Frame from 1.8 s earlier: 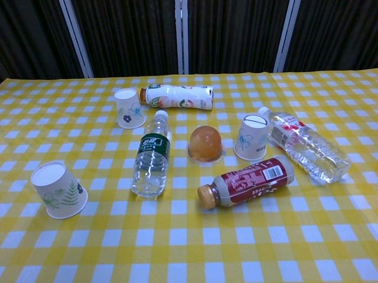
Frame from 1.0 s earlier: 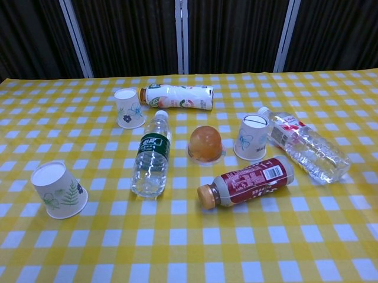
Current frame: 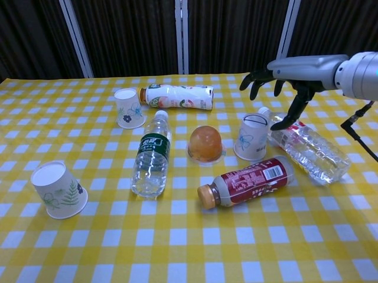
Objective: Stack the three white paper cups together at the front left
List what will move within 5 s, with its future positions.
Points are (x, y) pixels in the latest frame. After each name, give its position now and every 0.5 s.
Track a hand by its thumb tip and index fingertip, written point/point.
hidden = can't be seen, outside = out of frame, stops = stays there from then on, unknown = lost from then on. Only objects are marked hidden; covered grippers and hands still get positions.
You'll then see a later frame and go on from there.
white paper cup with black-lined base: (252, 137) (252, 137) (249, 131) (242, 127) (219, 157) (185, 205) (169, 221) (167, 224) stops
left robot hand: outside outside outside outside outside outside outside outside outside (54, 171)/(124, 101) (108, 221)/(191, 176)
right robot hand: (271, 129)/(241, 89) (259, 135)/(234, 104) (257, 128)/(238, 105) (252, 123)/(233, 103) (234, 154)/(203, 132) (199, 207)/(162, 187) (196, 220)/(130, 177) (253, 166)/(166, 103) (369, 68)/(329, 15) outside outside

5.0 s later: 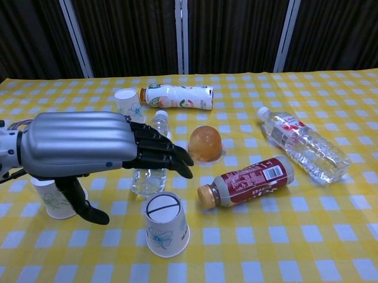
white paper cup with black-lined base: (167, 224) (167, 224) (135, 178) (92, 143) (26, 149) (29, 157) (57, 187) stops
left robot hand: (108, 221)/(191, 176) (139, 228)/(193, 206) (111, 180)/(153, 157) (71, 142)/(102, 119) (0, 147)/(28, 125) (4, 159)/(35, 133) (0, 156)/(68, 98) (53, 119)/(98, 59) (101, 100)/(129, 56) (115, 106)/(138, 71) (119, 106)/(132, 86)

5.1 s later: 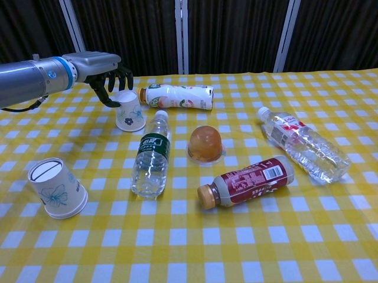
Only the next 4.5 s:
white paper cup with black-lined base: (57, 187) (57, 187) (57, 187) (57, 187) (57, 187) (57, 187) (55, 189) (52, 191) (48, 191) (48, 191)
white paper cup with blue flowers: (129, 111) (126, 96) (92, 93) (52, 121) (37, 140) (32, 149) (38, 165) (45, 181) (47, 189) (47, 189)
white paper cup with green fern: (60, 190) (60, 190) (60, 190) (60, 190) (60, 190) (60, 190) (57, 192) (54, 193) stops
left robot hand: (120, 105)/(131, 88) (114, 90)/(125, 72) (73, 85)/(84, 66) (25, 112)/(52, 89) (5, 130)/(39, 105) (0, 140)/(35, 115) (9, 157)/(43, 133) (14, 174)/(57, 140) (11, 185)/(69, 134) outside

